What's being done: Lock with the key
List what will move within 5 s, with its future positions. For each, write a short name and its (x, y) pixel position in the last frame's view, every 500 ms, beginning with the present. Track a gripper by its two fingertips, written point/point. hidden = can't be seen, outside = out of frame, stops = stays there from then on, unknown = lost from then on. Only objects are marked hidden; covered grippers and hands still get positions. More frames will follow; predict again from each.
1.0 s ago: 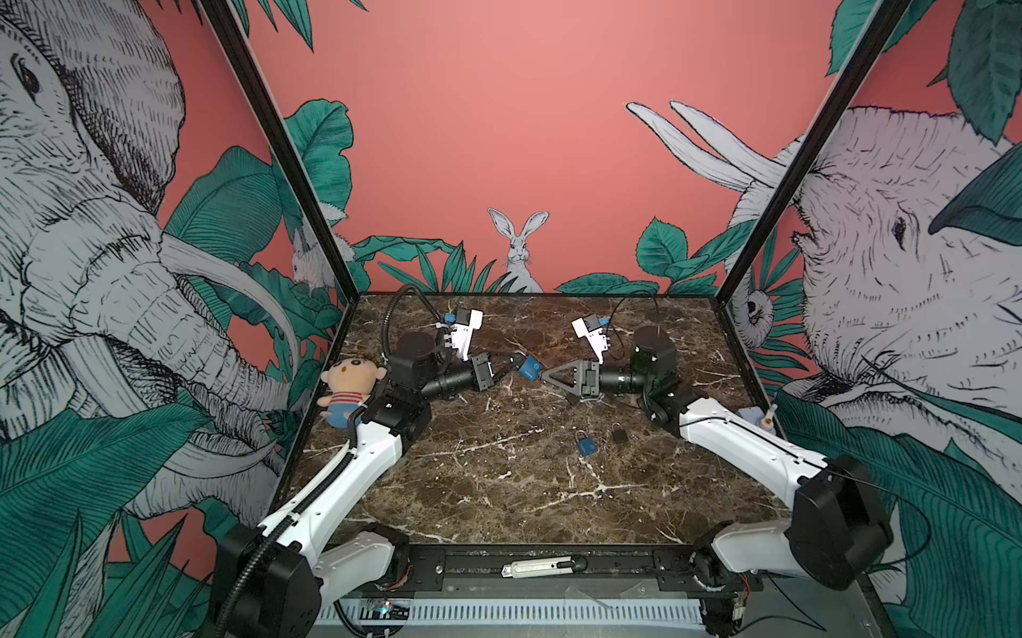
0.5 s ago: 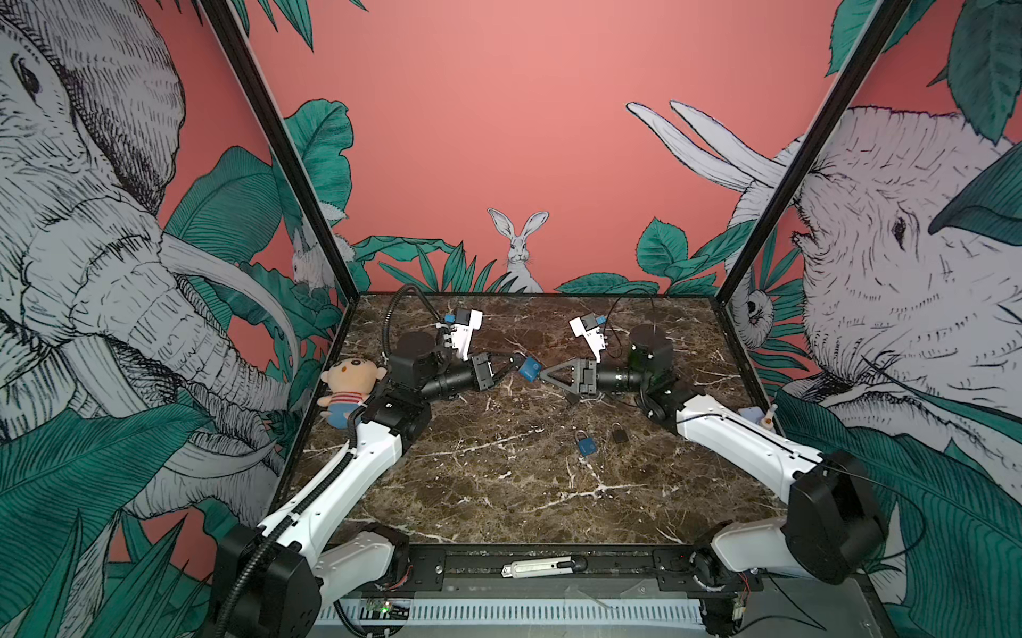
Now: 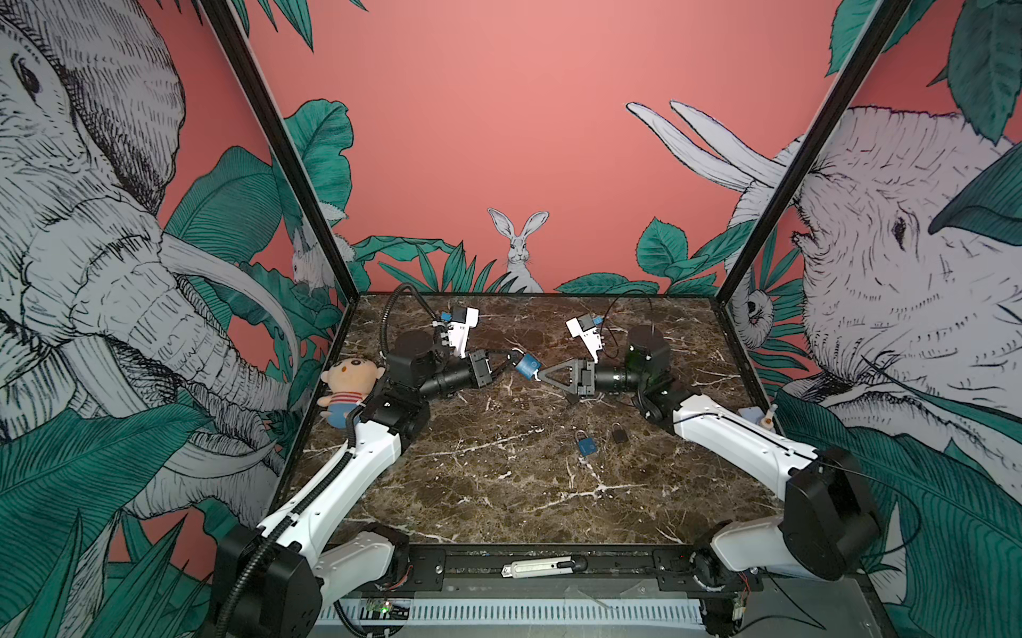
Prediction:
blue padlock: (525, 365) (525, 365) (513, 351) (503, 340) (502, 372) (504, 410) (511, 425) (518, 430) stops
small silver key: (537, 373) (537, 375) (538, 379) (540, 383) (545, 388) (553, 397) (556, 401) (557, 402) (550, 408) (542, 416) (538, 425)
robot's left gripper: (516, 355)/(517, 355) (513, 352)/(514, 352) (510, 348)/(511, 348) (492, 330)/(492, 330) (492, 361)/(493, 361) (496, 400)/(497, 399) (511, 425)/(513, 424) (515, 419)/(516, 419) (511, 417)/(519, 415) (497, 403)/(506, 400) (479, 393)/(489, 390)
robot's right gripper: (539, 377)/(539, 377) (540, 378)/(540, 378) (543, 380)/(543, 380) (547, 392)/(547, 392) (553, 395)/(553, 395) (559, 404)/(559, 404) (561, 406)/(561, 406) (562, 406)/(562, 406) (554, 414)/(554, 414) (545, 417)/(545, 417) (539, 426)/(539, 426)

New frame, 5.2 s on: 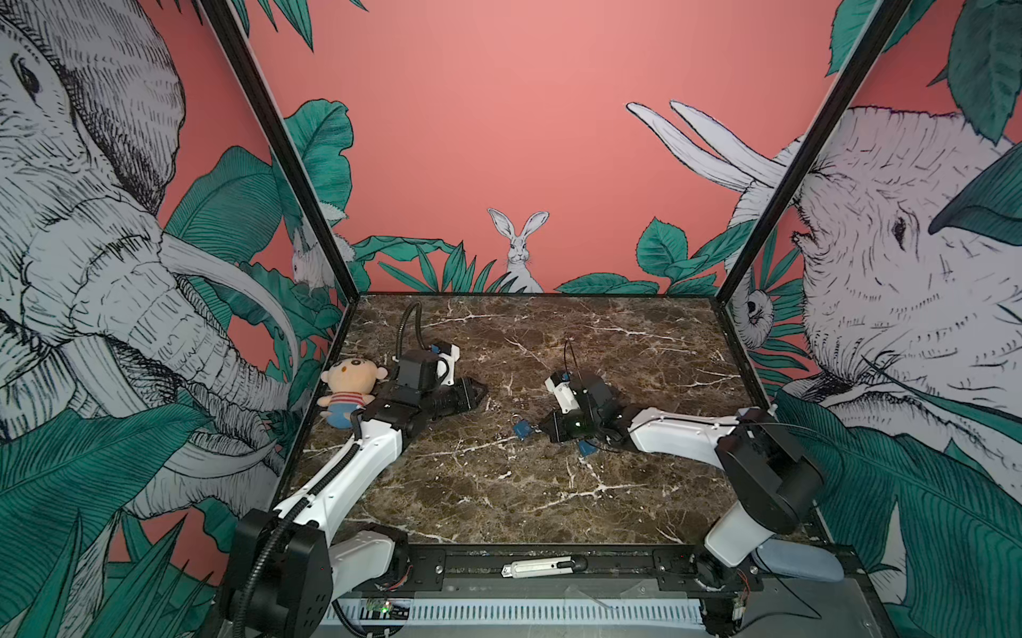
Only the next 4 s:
robot's left gripper: (477, 393)/(487, 389) (474, 395)/(484, 392) (473, 395)/(483, 391) (462, 390)/(474, 387) (431, 368)/(463, 365) (390, 365)/(429, 362) (379, 382)/(416, 383) (378, 382)/(415, 379) (395, 379)/(432, 380)
robot's right gripper: (538, 427)/(538, 427) (534, 423)/(534, 423) (532, 424)/(536, 424) (548, 395)/(557, 392) (603, 354)/(640, 350) (662, 361)/(703, 365) (663, 384)/(702, 388) (658, 384)/(696, 387) (656, 377)/(694, 379)

